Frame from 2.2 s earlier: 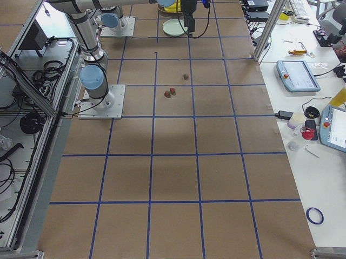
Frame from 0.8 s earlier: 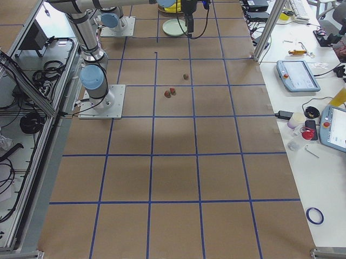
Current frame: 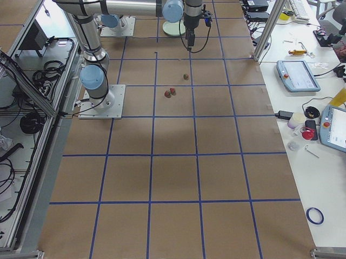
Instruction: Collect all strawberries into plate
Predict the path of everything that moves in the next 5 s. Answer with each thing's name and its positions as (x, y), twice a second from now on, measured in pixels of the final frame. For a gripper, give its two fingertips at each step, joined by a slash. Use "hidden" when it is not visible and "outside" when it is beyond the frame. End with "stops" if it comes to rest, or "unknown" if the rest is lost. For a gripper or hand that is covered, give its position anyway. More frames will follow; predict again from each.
large red strawberry: (168, 94) (168, 94) (168, 94) (168, 94) (168, 94) (168, 94) (173, 89) (176, 77) (178, 63) (180, 51) (175, 47)
robot's right gripper: (187, 40)/(189, 50) (183, 64)/(184, 74) (170, 82)/(172, 92) (165, 85)/(170, 95) (164, 88)/(169, 97) (167, 92)/(169, 96) (172, 89)/(174, 92) (181, 76)/(183, 80) (186, 64)/(186, 67) (182, 50)/(182, 53) (177, 46)/(176, 49)

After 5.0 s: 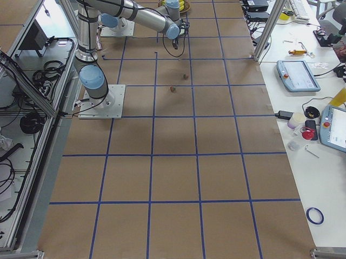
large red strawberry: (175, 46) (175, 51) hidden hidden hidden hidden hidden hidden hidden (174, 53) (174, 53)
small red strawberry: (172, 89) (172, 89) (172, 89) (172, 89) (172, 89) (172, 89) (172, 89) (175, 81) (178, 70) (182, 58) (180, 53)
robot's right gripper: (177, 46)/(176, 49) (176, 49)/(176, 52) (179, 46)/(178, 54) (190, 58)/(188, 67) (180, 73)/(180, 82) (170, 83)/(169, 92) (170, 84)/(170, 93) (172, 87)/(171, 92) (177, 83)/(177, 86) (182, 60)/(182, 63) (180, 45)/(179, 48)

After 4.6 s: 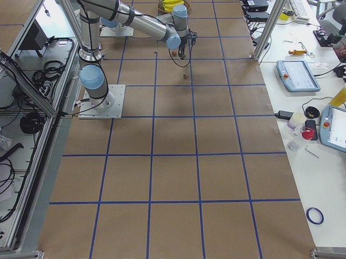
small red strawberry: (182, 56) (180, 53) (178, 50) (176, 47) hidden hidden hidden hidden hidden (175, 46) (175, 46)
dark red-green strawberry: (185, 77) (185, 77) (185, 77) (185, 77) (185, 77) (185, 77) (186, 75) (187, 73) (187, 62) (184, 51) (182, 50)
robot's right gripper: (183, 57)/(182, 60) (179, 44)/(178, 47) (175, 44)/(174, 48) (178, 41)/(176, 49) (186, 59)/(183, 68) (186, 72)/(185, 81) (186, 73)/(185, 81) (187, 75)/(186, 80) (191, 63)/(190, 66) (182, 49)/(181, 52) (180, 49)/(179, 52)

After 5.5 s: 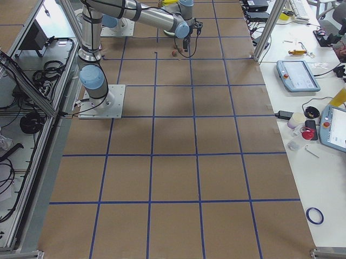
small red strawberry: (175, 46) (175, 46) (175, 46) (175, 46) (175, 46) (175, 46) (175, 46) (175, 46) (175, 46) (175, 42) (174, 35)
robot's left gripper: outside outside outside (183, 1)/(182, 8) (184, 18)/(184, 26) (182, 25)/(182, 33) (177, 35)/(177, 43) (175, 40)/(174, 47) (175, 44)/(174, 48) (177, 42)/(177, 45) (176, 30)/(176, 32)
robot's right gripper: (188, 43)/(186, 52) (196, 53)/(194, 63) (194, 50)/(195, 62) (188, 34)/(189, 46) (189, 37)/(191, 48) stops

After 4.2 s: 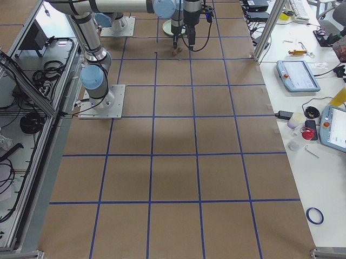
small red strawberry: (175, 46) (175, 40) (174, 33) (174, 26) hidden hidden hidden hidden hidden (180, 31) (180, 31)
dark red-green strawberry: (180, 50) (180, 50) (180, 50) (180, 50) (180, 50) (180, 50) (180, 50) (180, 50) (181, 44) (182, 33) (178, 27)
robot's left gripper: (175, 45)/(175, 48) (177, 39)/(177, 41) (175, 27)/(175, 30) (173, 23)/(172, 26) (177, 23)/(176, 30) (180, 35)/(182, 42) (180, 44)/(182, 51) (179, 46)/(181, 53) (182, 48)/(182, 50) (184, 33)/(184, 36) (177, 24)/(177, 27)

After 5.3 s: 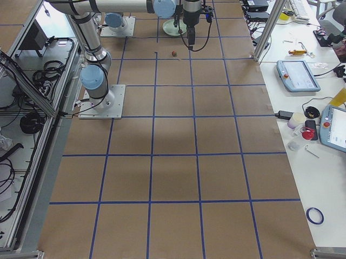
large red strawberry: (174, 53) (174, 53) (174, 53) (174, 53) (175, 51) (178, 44) (181, 37) (180, 33) (178, 30) (177, 27) (177, 27)
dark red-green strawberry: (175, 25) (170, 28) (168, 30) stops
robot's left gripper: (175, 24)/(175, 27) (177, 24)/(176, 30) (177, 35)/(178, 43) (175, 47)/(176, 55) (175, 50)/(175, 57) (175, 51)/(176, 54) (181, 37)/(181, 40) (181, 24)/(180, 27) (178, 23)/(177, 26) (187, 4)/(186, 10) outside

